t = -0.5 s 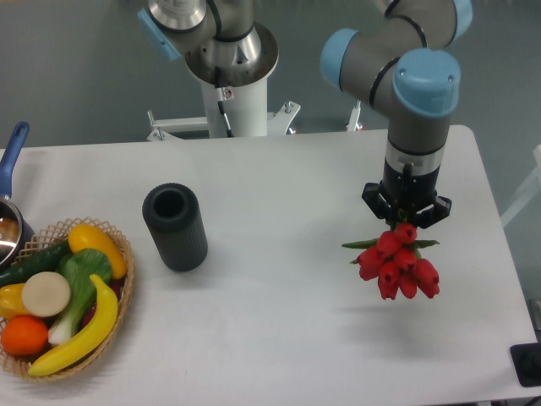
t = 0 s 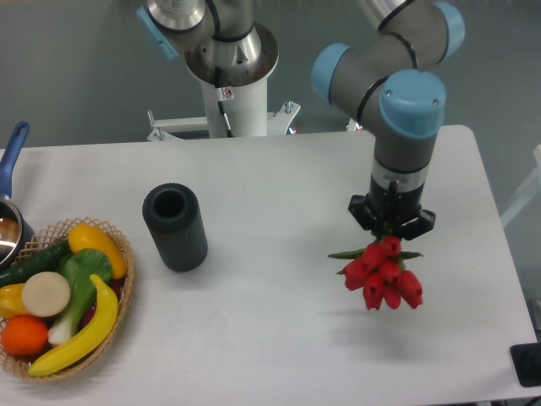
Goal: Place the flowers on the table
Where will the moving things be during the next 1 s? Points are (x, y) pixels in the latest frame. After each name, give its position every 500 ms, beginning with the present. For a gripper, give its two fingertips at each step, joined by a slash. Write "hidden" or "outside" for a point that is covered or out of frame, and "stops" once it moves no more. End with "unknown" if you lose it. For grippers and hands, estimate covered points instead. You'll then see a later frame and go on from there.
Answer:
red tulip bouquet: (382, 270) (356, 290) (320, 311)
black robot gripper: (382, 234)/(395, 238) (355, 258)/(368, 261) (325, 266)/(374, 280)

